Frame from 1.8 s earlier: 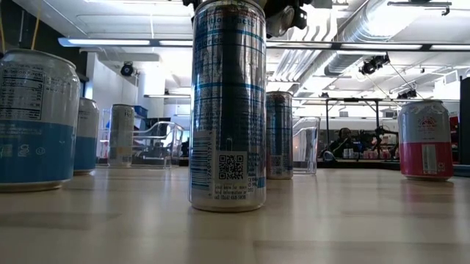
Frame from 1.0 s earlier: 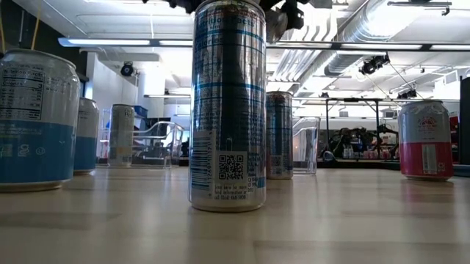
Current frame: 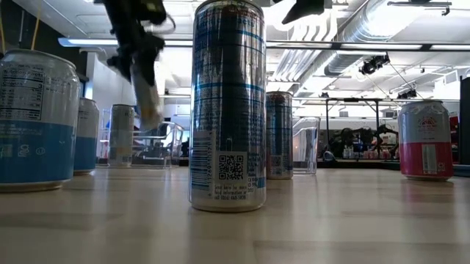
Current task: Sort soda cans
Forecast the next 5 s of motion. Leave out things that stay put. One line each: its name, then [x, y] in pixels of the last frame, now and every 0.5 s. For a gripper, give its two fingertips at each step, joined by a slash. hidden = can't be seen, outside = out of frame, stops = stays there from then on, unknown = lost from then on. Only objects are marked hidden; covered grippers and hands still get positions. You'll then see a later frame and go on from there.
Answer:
slim white and yellow can: [146, 96] [148, 127] [149, 136] stops
clear plastic bin: [264, 144] [264, 144] [264, 144] [264, 144] [264, 144] [264, 144] [258, 144] [250, 144] [239, 144] [231, 144] [231, 144]
robot's left gripper: [140, 89]/[151, 85] [143, 120]/[153, 119] [143, 124]/[157, 124] [155, 115]/[170, 112] [170, 74]/[184, 65] [169, 44]/[181, 24] [170, 37]/[182, 14] [170, 37]/[182, 15] [169, 37]/[182, 15] [170, 36]/[183, 14] [172, 32]/[181, 8]
robot's right gripper: [275, 3]/[283, 23] [274, 1]/[282, 22] [273, 1]/[283, 23] outside/[280, 20] [290, 19]/[298, 40] [337, 107]/[337, 108] [324, 131]/[324, 131] [293, 126]/[293, 126] [289, 127]/[289, 127] [283, 120]/[283, 120] [298, 79]/[298, 79]

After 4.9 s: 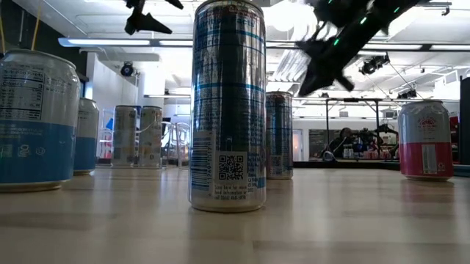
slim blue and silver can: [277, 135] [277, 135] [277, 135] [277, 135] [277, 135] [277, 135] [277, 135] [277, 135] [277, 135] [278, 135] [287, 136]
robot's left gripper: [172, 33]/[182, 10] [180, 49]/[189, 23] [183, 40]/[190, 10] [179, 35]/[186, 4] [168, 22]/outside [167, 15]/outside [169, 11]/outside [171, 9]/outside [172, 4]/outside outside outside
robot's right gripper: [298, 95]/[298, 95] [273, 15]/[273, 16] outside/[270, 6] [255, 17]/[255, 41] [242, 71]/[240, 85] [239, 101]/[239, 110] [241, 116]/[240, 122] [244, 127]/[242, 131] [246, 132]/[244, 137] [243, 113]/[241, 117] [232, 61]/[232, 69]

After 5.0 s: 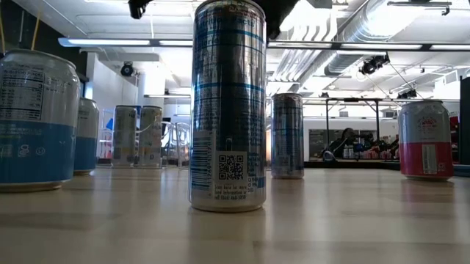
pink and white can: hidden [262, 115] [261, 131] [259, 136] [259, 137] [260, 141] stops
robot's right gripper: [232, 61]/[232, 69] [245, 68]/[254, 70] [255, 119]/[265, 120] [252, 124]/[262, 125] [252, 117]/[264, 122] [252, 119]/[265, 124] [250, 125]/[261, 128] [252, 126]/[263, 127] [251, 126]/[265, 128] [250, 114]/[264, 117] [258, 84]/[272, 93]

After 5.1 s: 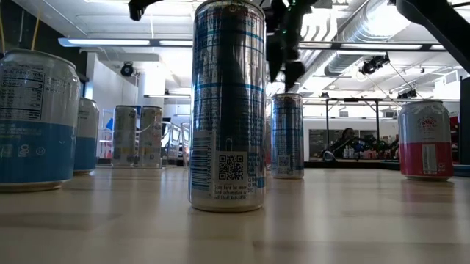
pink and white can: [425, 141] [425, 141] [425, 141] [425, 141] [406, 129] [319, 73] [278, 111] [270, 137] [269, 143] stops
robot's left gripper: outside outside outside outside outside [174, 2]/outside [174, 2]/outside [173, 7]/outside [173, 7]/outside [173, 7]/outside [173, 1]/outside
robot's right gripper: [272, 83]/[285, 93] [334, 80]/[349, 86] [392, 100]/[419, 108] [411, 134]/[443, 138] [406, 137]/[429, 141] [304, 49]/[317, 58] [260, 102]/[271, 106] [264, 125]/[275, 126] [260, 128]/[277, 131] [266, 118]/[283, 119] [266, 68]/[280, 74]

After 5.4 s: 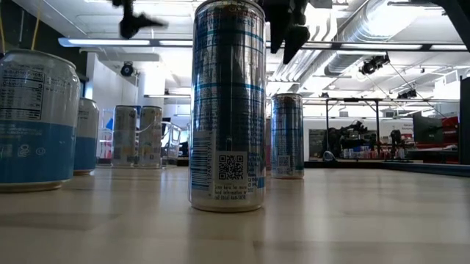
blue and white can: [76, 136] [76, 136] [76, 136] [76, 136] [73, 136] [110, 103] [209, 66] hidden hidden hidden hidden
robot's left gripper: [169, 22]/outside [92, 72]/[110, 57] [78, 95]/[98, 84] [71, 109]/[88, 106] [49, 134]/[68, 135] [79, 121]/[94, 114] [203, 72]/[216, 59] [216, 103]/[227, 99] [219, 131]/[230, 131] [219, 132]/[233, 133] [214, 119]/[228, 117]
robot's right gripper: [275, 54]/[287, 64] [274, 57]/[284, 61] [280, 55]/[286, 64] [282, 54]/[287, 63] [282, 52]/[287, 63] [297, 31]/[302, 41] outside/[334, 10] [325, 29]/[336, 37] [336, 36]/[349, 42] [334, 24]/[349, 34] [332, 22]/[347, 33]

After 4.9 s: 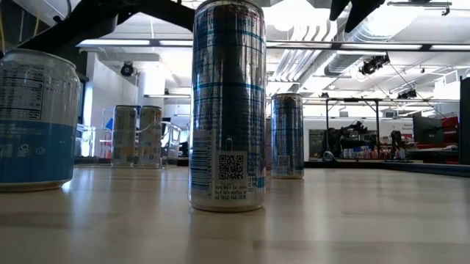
blue and white can: [34, 121] [34, 121] [34, 121] [34, 121] [34, 121] [34, 121] [34, 121] [34, 121] [39, 117] [66, 100] [82, 89]
robot's left gripper: [217, 124]/[231, 123] [225, 71]/[238, 59] [185, 22]/outside [111, 47]/[103, 15] [84, 46]/outside [89, 77]/[33, 47] [90, 77]/[37, 37] [75, 76]/[14, 23] [73, 88]/[1, 51] [64, 116]/[12, 102] [168, 52]/[161, 41]
robot's right gripper: [332, 22]/[347, 33] [330, 24]/[344, 32] [318, 14]/[326, 25] outside/[330, 18] [302, 2]/[323, 24] [308, 2]/[324, 24] [308, 2]/[324, 23] [306, 3]/[322, 23] [306, 4]/[322, 23] [309, 4]/[325, 24] [325, 11]/[338, 26]

